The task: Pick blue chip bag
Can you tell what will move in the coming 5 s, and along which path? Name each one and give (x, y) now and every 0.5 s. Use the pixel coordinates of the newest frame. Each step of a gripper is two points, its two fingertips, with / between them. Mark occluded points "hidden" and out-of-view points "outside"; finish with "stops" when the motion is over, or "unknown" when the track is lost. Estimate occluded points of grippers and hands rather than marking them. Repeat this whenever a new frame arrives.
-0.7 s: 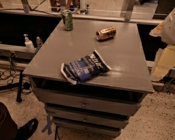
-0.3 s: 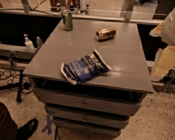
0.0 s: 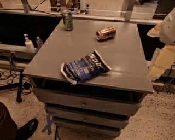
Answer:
blue chip bag: (85, 68) (85, 68) (85, 68) (85, 68) (85, 68) (84, 68) (81, 69) (84, 67) (86, 64) (90, 60) (100, 51)
robot gripper: (149, 78)/(148, 34) (133, 79)/(138, 39) (117, 81)/(127, 45) (105, 83)/(118, 49) (96, 83)/(110, 52) (88, 81)/(102, 56) (85, 75)/(94, 61) (89, 70)/(95, 61) (94, 65)/(97, 60) (101, 59)/(102, 57) (110, 49)/(112, 48)

